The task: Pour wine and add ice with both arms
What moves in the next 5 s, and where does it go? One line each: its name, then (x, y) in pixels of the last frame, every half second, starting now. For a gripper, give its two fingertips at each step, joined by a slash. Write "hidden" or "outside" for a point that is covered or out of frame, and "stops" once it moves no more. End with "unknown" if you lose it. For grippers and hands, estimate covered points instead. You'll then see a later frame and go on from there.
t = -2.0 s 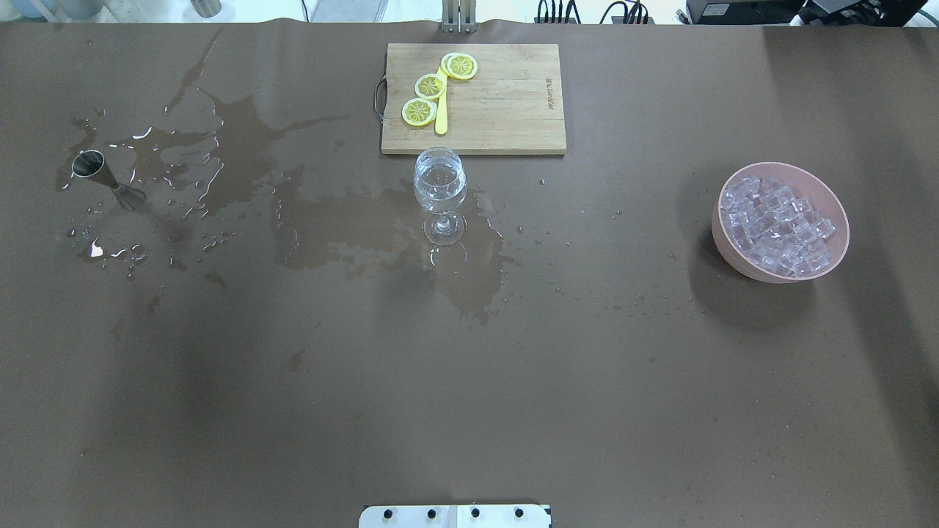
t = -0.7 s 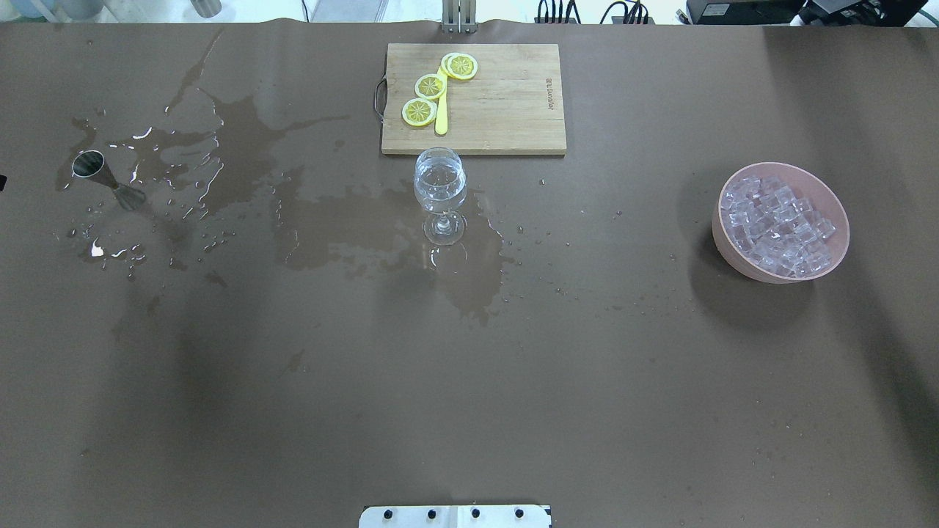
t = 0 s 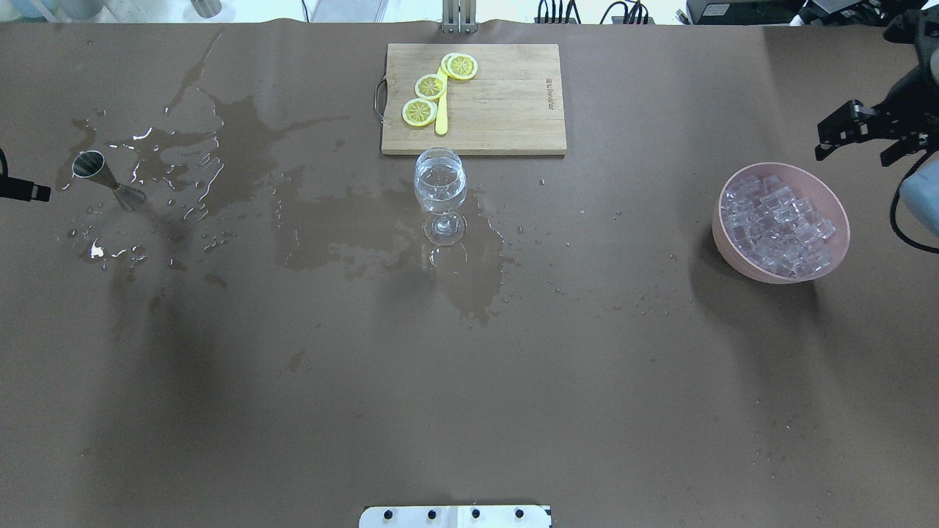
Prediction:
robot's left gripper: (0, 184)/(47, 194) (32, 193)/(79, 203) (47, 197)/(93, 207) (69, 197)/(113, 205) (75, 194)/(119, 203) (70, 193)/(113, 202) (83, 205)/(126, 214) (82, 204)/(125, 214) (85, 198)/(128, 208) (93, 197)/(136, 208) (98, 195)/(139, 205)
robot's right gripper: (820, 158)/(881, 163) (767, 172)/(826, 175) (759, 198)/(817, 201) (767, 212)/(816, 214) (761, 213)/(806, 216) (764, 212)/(804, 215) (776, 213)/(799, 215) (777, 212)/(800, 214) (776, 204)/(802, 207) stops

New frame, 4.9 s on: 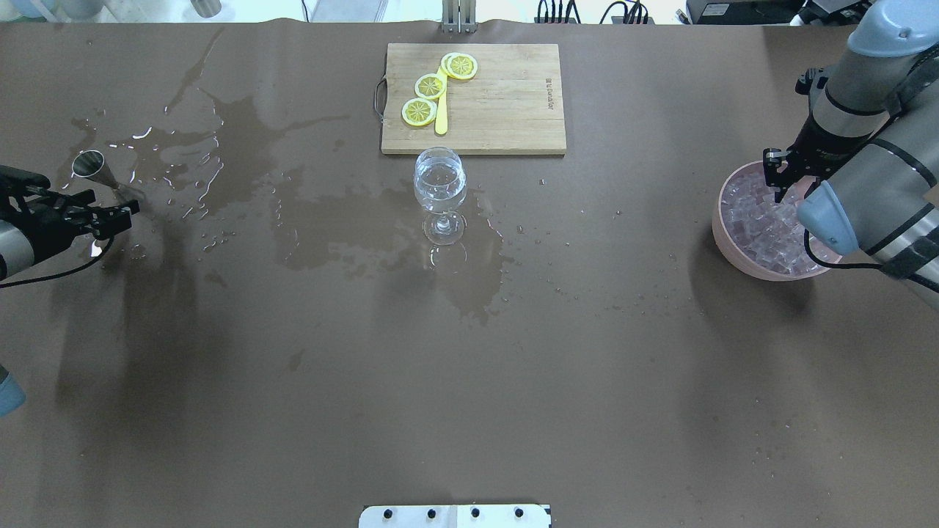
robot's left gripper: (97, 195)/(139, 205) (102, 191)/(142, 200) (104, 187)/(144, 197) (104, 184)/(144, 197) (105, 182)/(143, 193) (104, 178)/(137, 188) (111, 173)/(140, 181) (115, 172)/(141, 179) (113, 172)/(137, 178) stops

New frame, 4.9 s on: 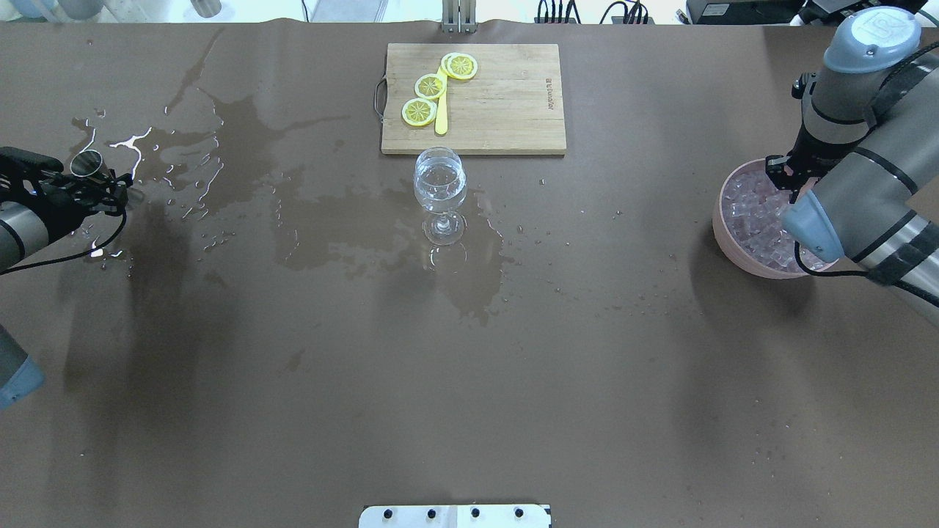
steel jigger: (109, 180) (110, 179) (122, 156) (135, 129) (155, 99) (207, 96) (273, 126) (326, 145) (348, 138) (360, 130) (374, 127)
clear ice cube: (794, 226) (794, 226) (794, 226) (794, 226) (794, 226) (794, 226) (793, 227) (792, 230) (793, 229) (799, 219) (812, 191)
robot's left gripper: (116, 174)/(133, 178) (121, 174)/(132, 177) (125, 171)/(136, 174) (141, 138)/(152, 141) (167, 95)/(179, 98) (210, 82)/(222, 85) (290, 130)/(301, 133) (341, 146)/(353, 150) (356, 143)/(368, 148) (363, 129)/(376, 136) (375, 123)/(387, 132)
robot's right gripper: (791, 201)/(813, 201) (800, 199)/(802, 199) (792, 194)/(813, 195) (764, 202)/(813, 204) (768, 221)/(813, 223) (775, 229)/(813, 231) (787, 234)/(806, 234) (783, 236)/(808, 236) (785, 236)/(803, 236) (792, 223)/(809, 224) (807, 192)/(825, 194)

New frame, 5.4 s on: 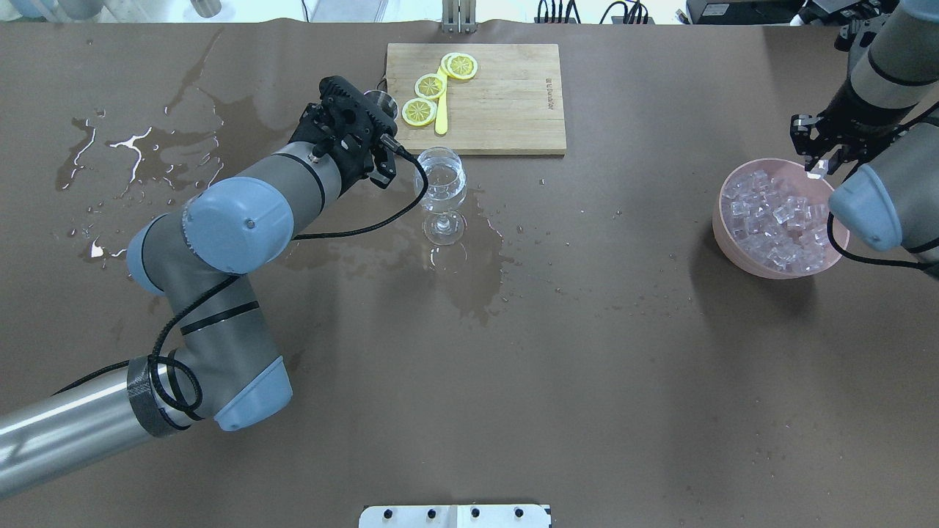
steel jigger: (377, 128) (381, 126) (386, 125) (388, 127) (389, 132) (390, 131) (388, 128) (386, 127) (389, 125) (396, 117) (401, 112)
clear ice cube: (816, 170) (806, 144) (799, 136) (797, 133) (798, 129) (801, 125) (797, 117) (771, 107) (729, 99) (679, 94) (626, 94)
robot's left gripper: (373, 120)/(384, 130) (376, 116)/(387, 127) (382, 112)/(391, 125) (382, 112)/(389, 126) (386, 118)/(391, 132) (384, 113)/(389, 127) (382, 109)/(386, 123) (383, 106)/(385, 120) (387, 104)/(388, 118) (396, 97)/(395, 111) (402, 91)/(401, 105)
robot's right gripper: (808, 168)/(826, 170) (798, 140)/(815, 143) (790, 132)/(807, 135) (788, 128)/(806, 131) (788, 126)/(806, 129) (794, 121)/(812, 124) (791, 115)/(809, 118) (763, 101)/(782, 105) (722, 97)/(741, 100) (668, 94)/(688, 96) (615, 95)/(634, 97)

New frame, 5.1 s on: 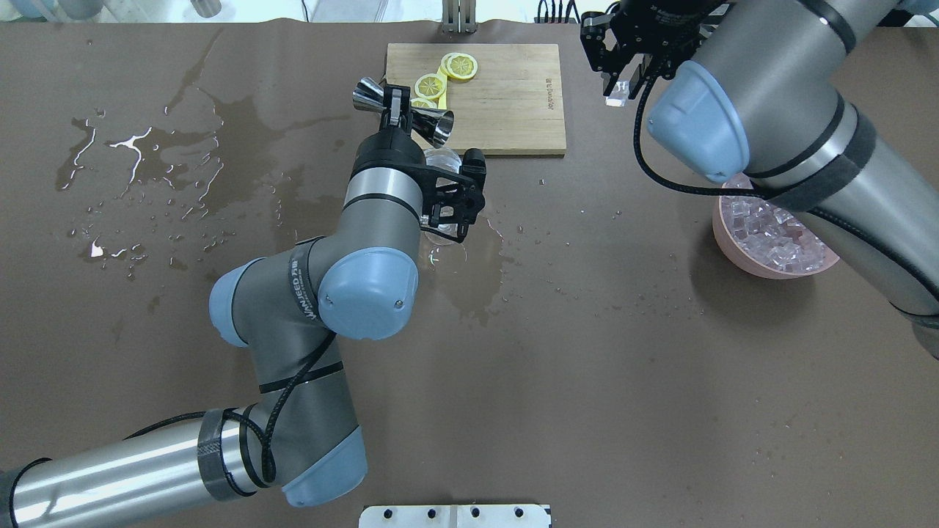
steel jigger: (402, 111) (385, 122) (334, 132) (270, 142) (207, 135) (148, 129) (107, 131) (87, 141) (79, 149) (75, 154) (72, 159)
clear ice cube: (618, 94) (584, 97) hidden hidden hidden hidden hidden hidden hidden hidden (439, 183)
robot's left gripper: (403, 88)/(402, 103) (390, 101)/(392, 116) (339, 118)/(346, 133) (280, 131)/(289, 143) (221, 127)/(232, 138) (162, 125)/(174, 132) (120, 121)/(132, 126) (102, 137)/(113, 141) (93, 145)/(105, 148) (88, 149)/(99, 152) (85, 153)/(97, 157)
robot's right gripper: (607, 94)/(626, 96) (568, 99)/(588, 100) (531, 98)/(551, 99) (477, 119)/(496, 118) (435, 145)/(453, 144) (433, 149)/(451, 148) (433, 147)/(450, 146) (433, 152)/(450, 151) (418, 150)/(462, 147) (461, 100)/(526, 100) (655, 67)/(721, 69)

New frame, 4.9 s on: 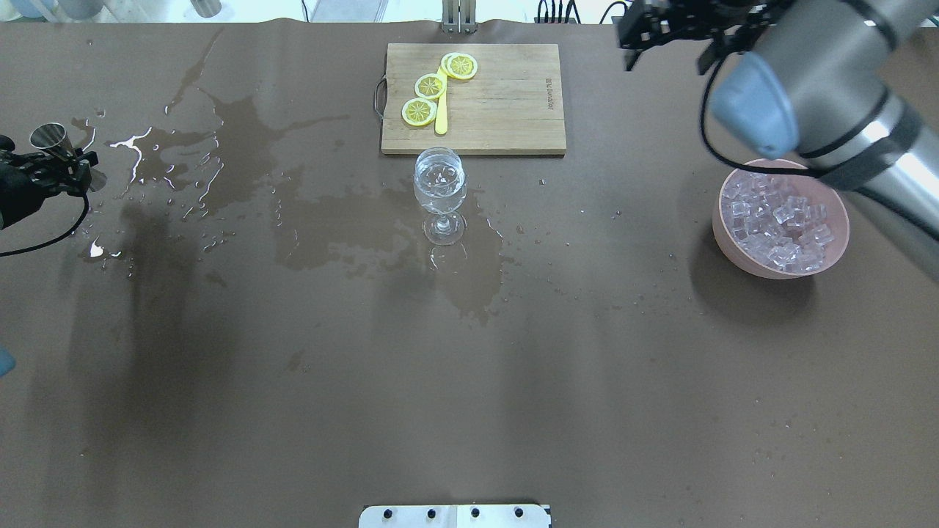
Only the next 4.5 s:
robot's left gripper: (85, 153)/(97, 156) (82, 153)/(94, 156) (83, 152)/(96, 155) (81, 152)/(98, 156) (80, 152)/(101, 157) (76, 151)/(103, 158) (62, 149)/(111, 162) (44, 150)/(93, 164) outside outside
robot's right gripper: (623, 70)/(689, 72) (855, 72)/(920, 70) outside outside outside outside outside outside outside outside

